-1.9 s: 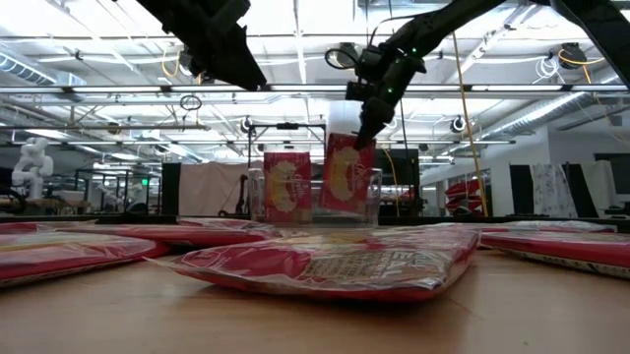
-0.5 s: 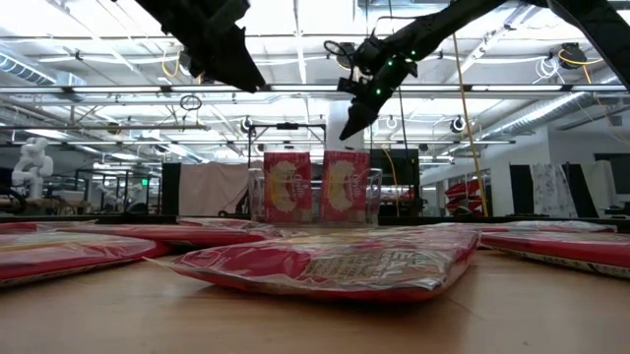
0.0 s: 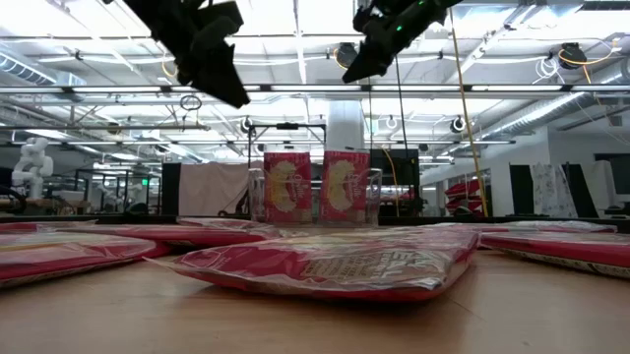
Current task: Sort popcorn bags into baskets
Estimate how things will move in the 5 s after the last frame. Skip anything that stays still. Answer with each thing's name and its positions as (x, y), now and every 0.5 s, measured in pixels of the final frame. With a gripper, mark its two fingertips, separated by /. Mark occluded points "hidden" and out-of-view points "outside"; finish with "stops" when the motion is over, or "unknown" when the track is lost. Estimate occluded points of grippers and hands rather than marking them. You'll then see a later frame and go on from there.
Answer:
red popcorn bag: (224, 227) (224, 227) (224, 227) (224, 227) (224, 227) (229, 211) (244, 175) (258, 148) (263, 141) (304, 93) (333, 47)
robot's left gripper: (242, 110)/(249, 106) (207, 175)/(211, 177) (205, 202)/(200, 224) (215, 218)/(210, 235) (207, 240)/(207, 240) (208, 191)/(208, 191) (205, 97)/(205, 97) (225, 47)/(224, 47) (253, 17)/(251, 21) outside/(251, 22) outside/(281, 46)
robot's right gripper: (343, 78)/(343, 79) (364, 66)/(364, 69) (378, 85)/(378, 87) (378, 84)/(377, 86) (378, 83)/(377, 86) (375, 86)/(374, 91) (356, 118)/(349, 126) (275, 109)/(279, 114) (293, 110)/(293, 110) (341, 55)/(341, 56) (347, 22)/(347, 23)

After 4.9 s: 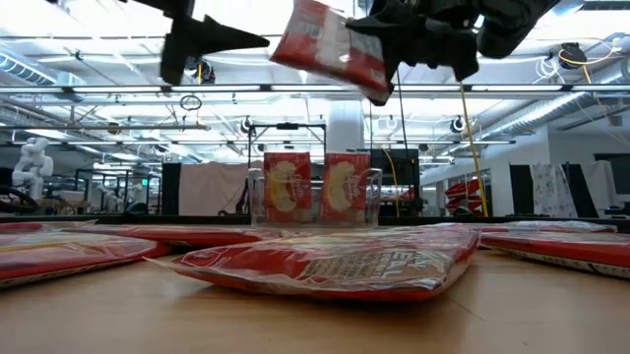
red popcorn bag: (333, 47) (335, 47) (340, 49) (355, 59) (354, 67) (321, 78) (313, 67) (305, 66) (291, 90) (290, 91) hidden
robot's left gripper: outside/(272, 43) (310, 1)/(304, 45) outside/(302, 31) (326, 18)/(322, 53) (319, 52)/(318, 59) (295, 82)/(295, 86) (297, 71)/(299, 72) (282, 78)/(283, 77) (267, 100)/(268, 98) (269, 98)/(270, 95) (252, 35)/(262, 16)
robot's right gripper: (347, 25)/(347, 26) (351, 31)/(350, 31) (353, 41)/(353, 42) (353, 45)/(353, 46) (345, 49)/(342, 59) (375, 37)/(379, 45) (353, 45)/(363, 32) outside (307, 33)/(311, 42) (307, 60)/(307, 61) (344, 25)/(344, 26)

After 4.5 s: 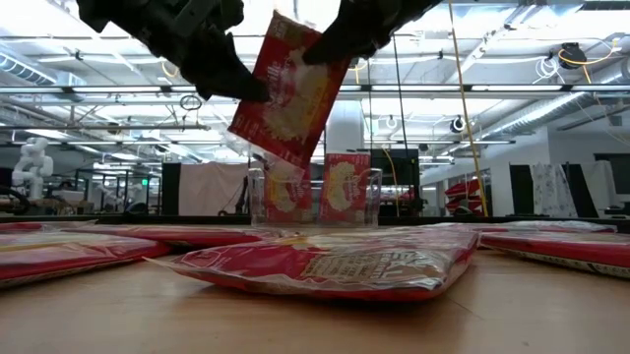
red popcorn bag: (290, 91) hidden hidden hidden hidden hidden (299, 24) (293, 78) (289, 126) (283, 153) (283, 170)
robot's left gripper: (269, 98)/(270, 95) (252, 35)/(262, 16) outside outside outside outside outside (288, 76)/(288, 76) (287, 110)/(287, 110) (280, 145)/(281, 145) (279, 156)/(279, 157)
robot's right gripper: (307, 60)/(307, 61) (344, 25)/(344, 26) outside outside outside outside (349, 46)/(350, 58) (351, 83)/(351, 93) (357, 90)/(354, 98) (359, 98)/(357, 106) (359, 97)/(356, 105)

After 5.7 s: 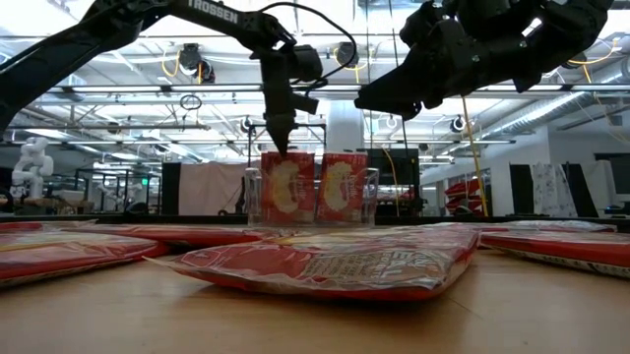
red popcorn bag: (443, 235) (443, 235) (443, 235) (443, 235) (443, 235) (442, 235) (431, 234) (418, 233) (417, 233) (413, 233) (399, 230)
robot's left gripper: (284, 151)/(284, 155) (277, 130)/(279, 134) (308, 100)/(310, 97) (339, 69)/(341, 65) (330, 48)/(331, 40) (324, 43)/(326, 32) (327, 30)/(328, 18) (332, 87)/(334, 81) (339, 159)/(341, 158) (347, 203)/(350, 205) (345, 221)/(349, 224)
robot's right gripper: (360, 95)/(356, 104) (359, 96)/(356, 105) (360, 111)/(360, 118) (399, 123)/(395, 132) (475, 162)/(461, 170) (569, 210)/(541, 208) (529, 239)/(518, 231) (486, 205)/(486, 205) (534, 220)/(527, 217) (517, 246)/(505, 236) (476, 228)/(476, 228)

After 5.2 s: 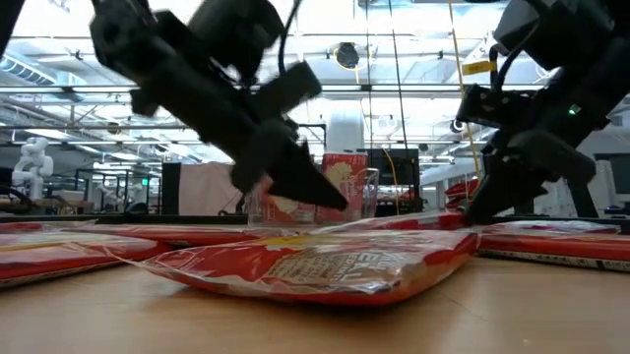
red popcorn bag: (392, 227) (370, 218) (349, 208) (349, 202) (348, 196) (356, 155) (366, 106) (376, 57) (344, 128) (356, 136) (366, 115)
robot's left gripper: (342, 201)/(344, 205) (316, 206)/(310, 222) (349, 156)/(358, 159) (356, 161)/(385, 182) (348, 184)/(356, 194) (351, 129)/(351, 130) (343, 34)/(343, 33) (353, 25)/(354, 24) (335, 95)/(335, 95) (343, 99)/(343, 98) (344, 90)/(349, 80)
robot's right gripper: (466, 220)/(466, 220) (444, 200)/(444, 200) (423, 181)/(423, 181) (404, 158)/(404, 158) (401, 151)/(401, 151) (404, 84)/(403, 90) (421, 47)/(418, 60) (434, 80)/(433, 89) (415, 59)/(417, 66) (381, 119)/(382, 124) (388, 103)/(388, 104)

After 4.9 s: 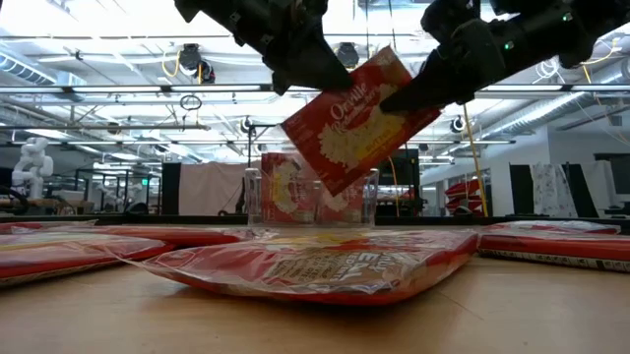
red popcorn bag: (360, 121) (378, 64) (379, 6) hidden hidden (350, 2) (324, 48) (288, 115) (283, 140) (280, 150) (292, 131)
robot's left gripper: (349, 89)/(351, 83) (301, 40)/(312, 23) (256, 49)/(261, 34) (288, 7)/outside outside outside (274, 46)/(275, 44) (259, 102)/(259, 99) (259, 125)/(259, 122) (258, 129)/(258, 127) (258, 123)/(263, 115)
robot's right gripper: (382, 107)/(382, 107) (397, 56)/(397, 57) outside outside outside outside (376, 43)/(382, 58) (319, 26)/(322, 41) (278, 63)/(280, 75) (286, 104)/(286, 109) (304, 104)/(303, 105)

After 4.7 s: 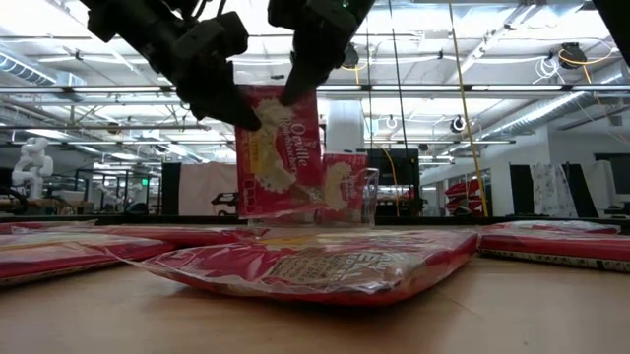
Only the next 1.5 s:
red popcorn bag: (280, 150) (300, 118) (321, 86) (342, 54)
robot's left gripper: (259, 128)/(260, 127) (254, 111)/(262, 96) (295, 63)/(302, 41) (318, 66)/(322, 52)
robot's right gripper: (286, 105)/(286, 107) (327, 89)/(327, 90) (355, 33)/(355, 35) (372, 19)/(371, 20)

